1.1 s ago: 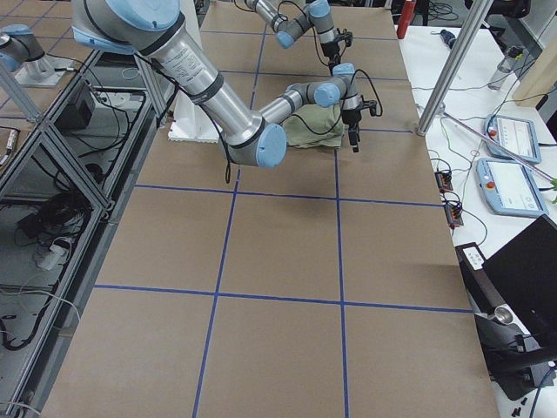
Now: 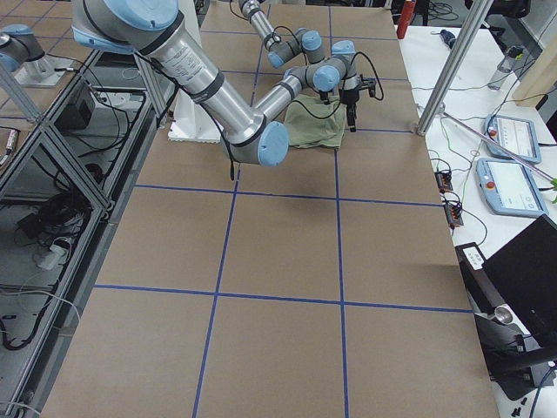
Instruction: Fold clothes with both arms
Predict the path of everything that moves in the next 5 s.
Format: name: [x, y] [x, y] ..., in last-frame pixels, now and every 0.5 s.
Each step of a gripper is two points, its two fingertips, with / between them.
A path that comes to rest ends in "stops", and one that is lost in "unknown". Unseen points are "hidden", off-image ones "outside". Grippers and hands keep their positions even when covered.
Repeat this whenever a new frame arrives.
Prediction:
olive green garment: [315, 121] [321, 116] [327, 110] stops
robot's left gripper: [334, 93]/[332, 104] [352, 84]/[351, 95] [352, 73]/[351, 83] [341, 46]/[335, 56] [339, 5]/[330, 15] outside outside outside outside outside outside
robot's right gripper: [354, 120]/[353, 132] [353, 122]/[353, 134] [350, 117]/[350, 130] [346, 126]/[350, 141] [349, 155]/[358, 174] [326, 219]/[335, 245] [295, 250]/[298, 279] stops

